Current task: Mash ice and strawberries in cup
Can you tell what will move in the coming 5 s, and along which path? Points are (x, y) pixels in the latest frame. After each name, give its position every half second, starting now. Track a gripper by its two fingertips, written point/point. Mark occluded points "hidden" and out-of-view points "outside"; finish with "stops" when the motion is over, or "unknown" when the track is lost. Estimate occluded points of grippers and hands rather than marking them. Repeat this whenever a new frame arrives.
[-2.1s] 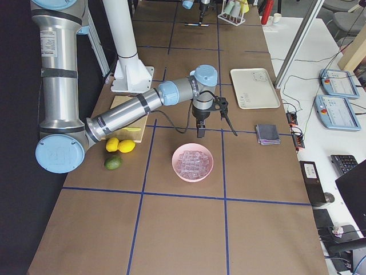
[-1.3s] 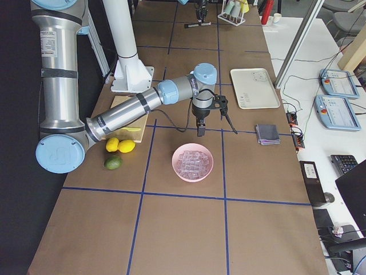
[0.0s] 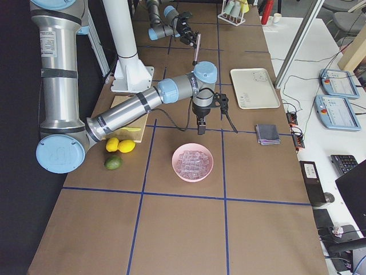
metal muddler with black tip: (197, 49) (196, 54) (196, 58) (195, 62) (195, 65) (195, 65) (198, 58) (202, 50) (206, 43) (211, 37) (214, 31)
robot's left gripper: (201, 43)/(197, 44) (200, 48)/(196, 49) (200, 53)/(197, 55) (198, 58)/(195, 59) (198, 59)/(194, 60) (198, 59)/(194, 60) (198, 56)/(194, 57) (202, 47)/(199, 49) (213, 37)/(211, 39) (219, 33)/(217, 36) (212, 29)/(210, 31)

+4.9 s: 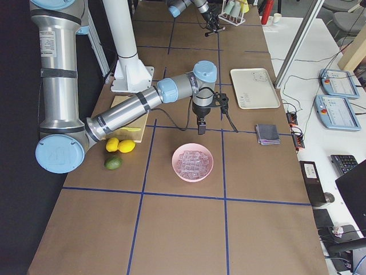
metal muddler with black tip: (215, 32) (210, 27) (204, 23) (201, 22) (200, 23) (200, 24) stops
robot's left gripper: (214, 30)/(213, 33) (204, 26)/(203, 28) (199, 23)/(199, 25) (198, 25)/(198, 27) (197, 26)/(198, 28) (197, 28)/(197, 29) (196, 28)/(196, 30) (196, 28)/(196, 30) (197, 25)/(197, 30) (200, 14)/(199, 18) outside/(199, 1)
robot's right gripper: (199, 118)/(200, 134) (199, 118)/(200, 134) (198, 118)/(200, 134) (198, 118)/(200, 134) (198, 118)/(200, 133) (198, 118)/(200, 133) (198, 117)/(200, 133) (198, 117)/(199, 133) (198, 118)/(199, 134) (200, 127)/(201, 143) (199, 149)/(203, 167)

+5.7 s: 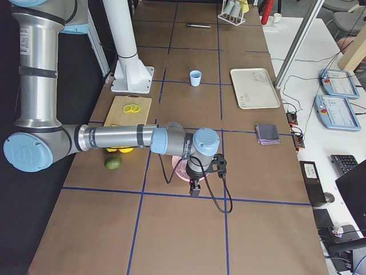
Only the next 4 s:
robot's left gripper: outside outside outside/(193, 1) outside/(194, 1) outside/(193, 1) outside/(191, 1) stops
robot's right gripper: (190, 172)/(192, 191) (192, 169)/(194, 189) (194, 163)/(197, 182) (194, 162)/(197, 181) (194, 162)/(197, 181) (193, 166)/(196, 185) (192, 162)/(195, 182) stops

